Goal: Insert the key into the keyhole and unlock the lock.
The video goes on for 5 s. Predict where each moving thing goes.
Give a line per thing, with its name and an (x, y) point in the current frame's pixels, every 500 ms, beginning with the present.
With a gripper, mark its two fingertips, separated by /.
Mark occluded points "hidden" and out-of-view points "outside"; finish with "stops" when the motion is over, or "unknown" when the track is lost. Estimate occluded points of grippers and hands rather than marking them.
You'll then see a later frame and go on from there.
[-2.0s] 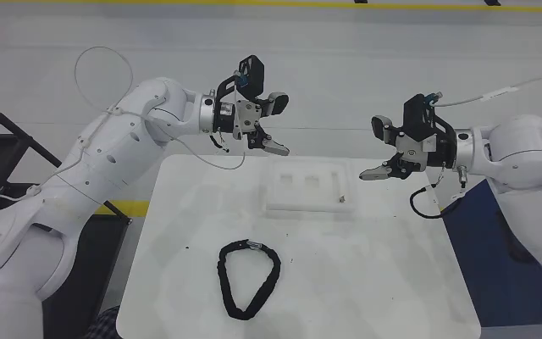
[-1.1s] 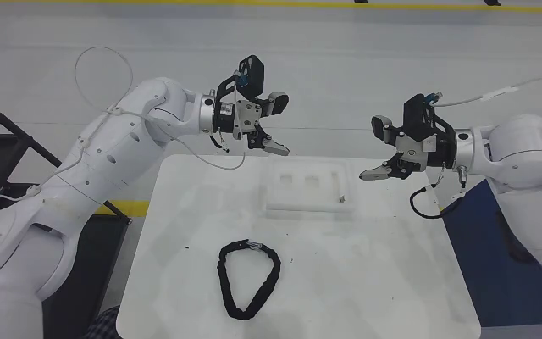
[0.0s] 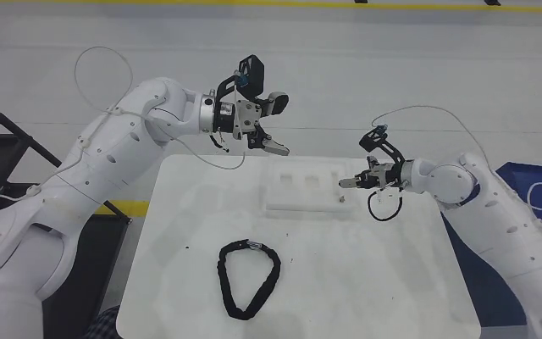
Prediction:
small metal key: (342, 199) (342, 199) (342, 199) (342, 199) (342, 199) (342, 199) (341, 199) (340, 199) (346, 194) (346, 192) (340, 180)
robot's right gripper: (338, 186)/(364, 165) (329, 194)/(360, 182) (321, 199)/(352, 193) (323, 201)/(352, 195) (330, 202)/(346, 199) (333, 203)/(344, 202) (337, 201)/(341, 201) (339, 200)/(340, 200) (345, 191)/(345, 191) (349, 189)/(350, 189) (344, 176)/(344, 176)

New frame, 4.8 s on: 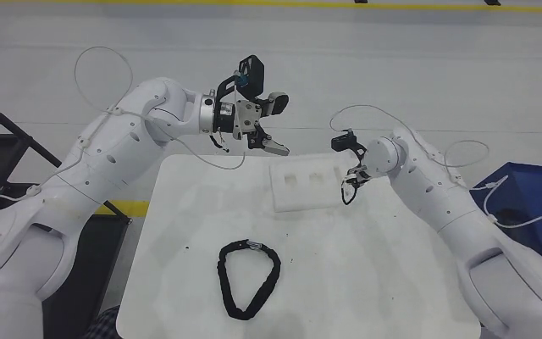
small metal key: (344, 184) (335, 173) (327, 173) (320, 174) (320, 177) (326, 185) (328, 187) stops
robot's left gripper: (286, 101)/(287, 155) (286, 101)/(288, 155) (286, 101)/(287, 155) (286, 101)/(287, 156) (286, 101)/(287, 155) (286, 101)/(288, 155) (287, 101)/(288, 155) (283, 155)/(280, 205) (279, 187)/(274, 233) (274, 190)/(269, 235) (264, 202)/(260, 246)
robot's right gripper: (347, 183)/(347, 182) (338, 176)/(339, 176) (329, 182)/(329, 181) (328, 178)/(328, 178) (326, 180)/(327, 180) (338, 190)/(338, 190) stops

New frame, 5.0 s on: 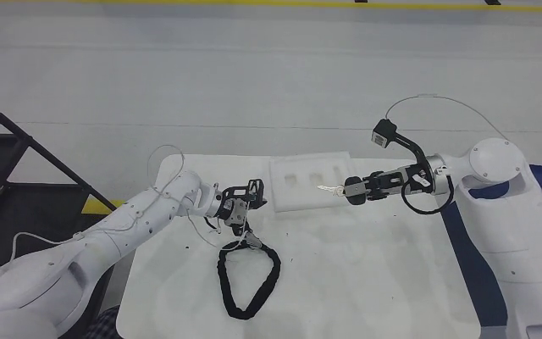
small metal key: (331, 189) (331, 189) (331, 189) (331, 189) (331, 189) (330, 192) (329, 194) (331, 197) (330, 201) (328, 203) (324, 213)
black sleeved chain lock: (249, 278) (249, 278) (249, 278) (249, 278) (249, 278) (254, 266) (263, 248) (283, 226) (291, 222) (291, 221) (291, 227)
robot's left gripper: (264, 202)/(260, 246) (255, 215)/(242, 263) (259, 224)/(245, 270) (257, 229)/(245, 266) (258, 240)/(254, 253) (262, 231)/(261, 232) (275, 218)/(275, 220) (298, 203)/(298, 205) (303, 200)/(303, 202) (304, 204)/(304, 206) (300, 205)/(300, 207)
robot's right gripper: (342, 193)/(342, 193) (342, 193)/(342, 193) (342, 193)/(342, 193) (342, 193)/(342, 193) (342, 193)/(342, 193) (342, 193)/(342, 193) (339, 198)/(339, 198) (339, 200)/(340, 200) (339, 204)/(339, 204) (338, 205)/(338, 206) (332, 217)/(333, 217)

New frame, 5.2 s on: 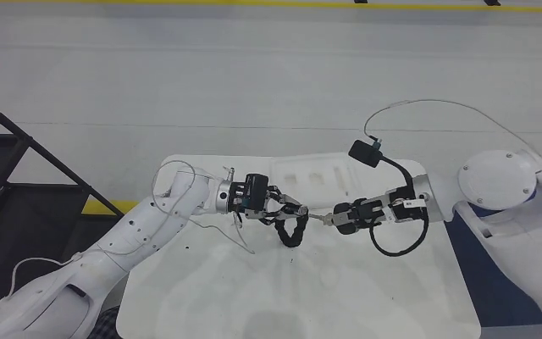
small metal key: (322, 219) (318, 220) (318, 218) (318, 216) (316, 217) (314, 216) (311, 212) (312, 210) (314, 209) (316, 209) (319, 209)
robot's right gripper: (330, 221)/(330, 221) (327, 223)/(328, 223) (328, 220)/(328, 220) (328, 218)/(328, 218) (323, 219)/(324, 219) (319, 218)/(320, 218) (311, 229)/(333, 203) (317, 241)/(333, 192) (321, 231)/(341, 184) (330, 245)/(336, 183) (324, 240)/(326, 188)

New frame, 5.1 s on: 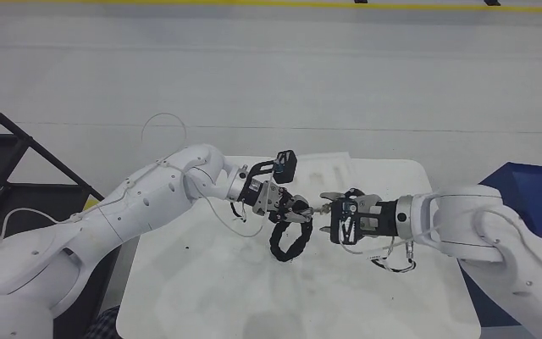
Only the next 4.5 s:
small metal key: (319, 209) (320, 211) (320, 212) (319, 211) (312, 222) (304, 236) (299, 245) stops
black sleeved chain lock: (291, 231) (293, 233) (294, 234) (297, 239) (294, 242) (289, 244) stops
robot's left gripper: (307, 216)/(307, 217) (309, 218)/(309, 219) (309, 216)/(309, 217) (308, 216)/(308, 218) (300, 218)/(300, 220) (286, 240)/(285, 241) (288, 225)/(284, 252) (285, 150)/(282, 202) (271, 95)/(275, 151) (269, 85)/(274, 141)
robot's right gripper: (322, 235)/(323, 194) (321, 212)/(321, 207) (319, 213)/(319, 212) (319, 209)/(320, 207) (328, 228)/(342, 180) (340, 227)/(355, 177) (340, 226)/(354, 178) (345, 213)/(352, 164) (354, 174)/(358, 123) (354, 165)/(359, 114)

